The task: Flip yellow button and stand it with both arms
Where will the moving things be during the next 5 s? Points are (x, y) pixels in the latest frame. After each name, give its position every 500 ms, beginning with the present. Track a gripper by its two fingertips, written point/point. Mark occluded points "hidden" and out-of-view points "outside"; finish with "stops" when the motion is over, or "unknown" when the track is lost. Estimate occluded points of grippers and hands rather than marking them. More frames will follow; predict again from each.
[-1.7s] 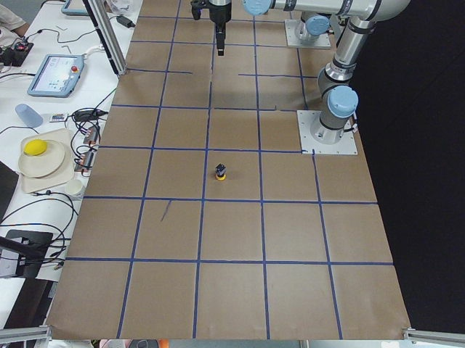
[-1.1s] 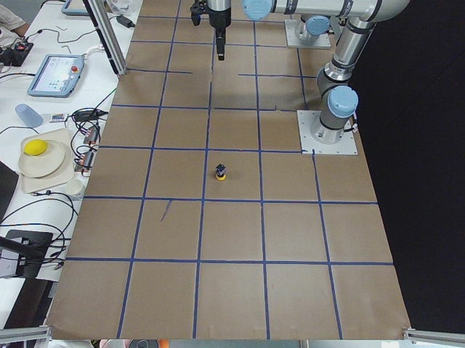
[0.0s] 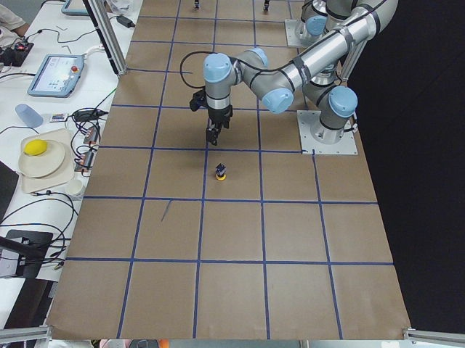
robot's left gripper: (215, 146)/(226, 130) (214, 167)/(227, 151) (213, 175)/(227, 160) (214, 177)/(227, 163) (217, 175)/(224, 168) (215, 166)/(221, 160) (218, 124)/(223, 117) (222, 66)/(225, 58) (219, 23)/(220, 13) (217, 6)/outside (217, 5)/outside

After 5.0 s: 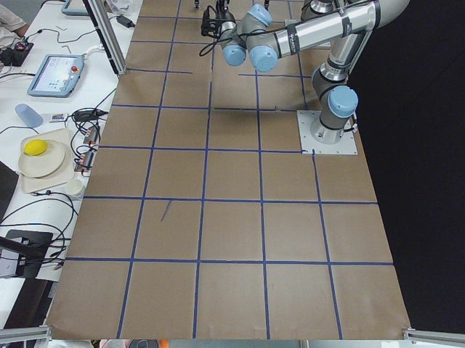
robot's left gripper: (217, 5)/outside (217, 5)/outside (217, 5)/outside (217, 5)/outside (217, 5)/outside (217, 5)/outside (218, 6)/outside (220, 11)/outside (222, 21)/outside (224, 43)/(224, 20) (220, 60)/(221, 39)
robot's right gripper: outside outside outside outside/(226, 1) outside outside outside outside outside outside/(209, 1) (211, 3)/(213, 2)

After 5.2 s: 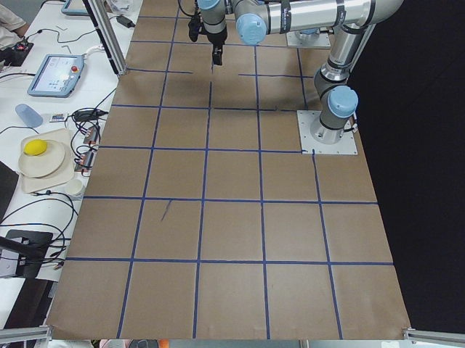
robot's left gripper: (219, 65)/(222, 46) (216, 66)/(220, 51) (214, 66)/(215, 51) stops
robot's right gripper: (213, 1)/outside outside outside outside (229, 3)/(223, 1) (231, 2)/outside outside outside outside outside outside

